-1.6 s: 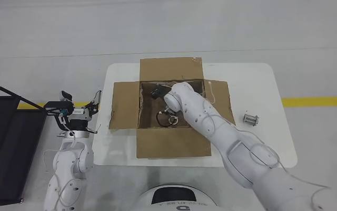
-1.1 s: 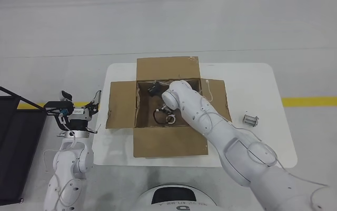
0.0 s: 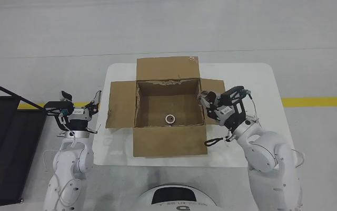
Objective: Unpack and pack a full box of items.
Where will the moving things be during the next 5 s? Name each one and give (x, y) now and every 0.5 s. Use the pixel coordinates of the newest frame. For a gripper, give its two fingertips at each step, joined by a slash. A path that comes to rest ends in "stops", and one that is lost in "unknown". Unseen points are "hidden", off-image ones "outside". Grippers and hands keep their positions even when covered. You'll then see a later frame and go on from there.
round metal flange: (203, 97) (220, 112) (237, 128) (242, 133) (240, 132) (240, 132) (240, 132) (240, 132) hidden hidden (240, 132)
robot's right gripper: (201, 97)/(206, 95) (206, 101)/(211, 98) (242, 131)/(247, 129) (240, 131)/(245, 130) (238, 130)/(243, 129) (235, 129)/(246, 128) (243, 124)/(258, 123) (221, 126)/(248, 116) (177, 125)/(201, 101) (159, 113)/(185, 92) (165, 117)/(184, 100)

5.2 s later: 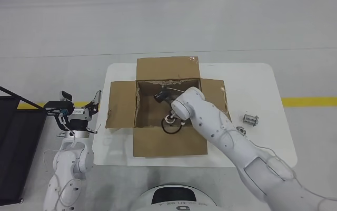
silver ring: (170, 119) (170, 117) (171, 113) (171, 103) (191, 98) (223, 97) (246, 101) (242, 106) (241, 107) hidden (241, 107)
robot's right gripper: (169, 118)/(181, 107) (170, 119)/(178, 112) (170, 116)/(173, 114) (169, 102)/(170, 101) (209, 93)/(210, 93) (229, 89)/(230, 89) (249, 103)/(250, 103) (246, 105)/(247, 105) (239, 99)/(252, 105) (222, 91)/(233, 93) (184, 107)/(194, 102)

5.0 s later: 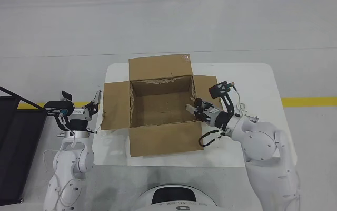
open cardboard box: (164, 104) (164, 104) (164, 104) (164, 104) (164, 104) (164, 105) (163, 108) (162, 111) stops
robot's right gripper: (184, 107)/(194, 102) (171, 109)/(186, 101) (158, 111)/(170, 102) (150, 112)/(162, 103) (159, 121)/(169, 112) (157, 130)/(172, 118) (161, 136)/(181, 121) (167, 129)/(178, 122) (164, 122)/(171, 117) (166, 126)/(179, 119) (166, 125)/(177, 120)

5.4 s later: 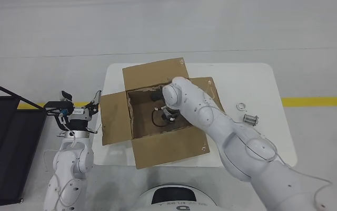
open cardboard box: (162, 111) (161, 100) stops
small metal fitting: hidden hidden (180, 100) (217, 96) (249, 103) (261, 115) (266, 126) (264, 130) stops
robot's right gripper: (167, 120)/(169, 119) (159, 105)/(161, 104) (187, 98)/(189, 97) (209, 89)/(211, 89) (268, 107)/(269, 108) (270, 116)/(272, 117) (266, 122)/(267, 124) (259, 125)/(266, 131) (271, 107)/(285, 127) (271, 106)/(286, 128) (268, 110)/(284, 135)

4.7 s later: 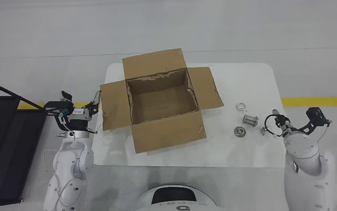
small metal fitting: (265, 130) (265, 130) (265, 130) (267, 129) (272, 127) (276, 124) (269, 112) (206, 98) (198, 98) (189, 98) (182, 99)
robot's right gripper: (274, 108)/(290, 132) (266, 114)/(282, 137) (268, 117)/(279, 133) (269, 122)/(276, 132) (267, 123)/(269, 127) (279, 119)/(279, 120) (274, 113)/(274, 114) (204, 93)/(204, 93) (176, 91)/(176, 92) (173, 93)/(173, 93) (176, 83)/(186, 95)

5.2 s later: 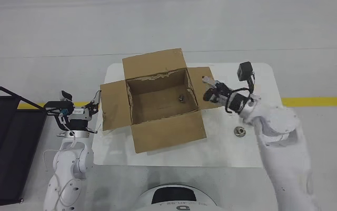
metal spool cylinder: hidden (251, 120) (251, 120) (251, 120) (251, 120) (251, 119) (252, 113) (253, 109) (228, 105) (188, 98) (164, 98)
robot's right gripper: (203, 77)/(205, 93) (264, 88)/(257, 104) (260, 91)/(258, 107) (249, 115)/(272, 128) (240, 113)/(267, 125) (242, 113)/(263, 123) (246, 110)/(260, 118) (247, 104)/(259, 114) (230, 81)/(246, 86) (164, 82)/(182, 77) (157, 97)/(173, 89)

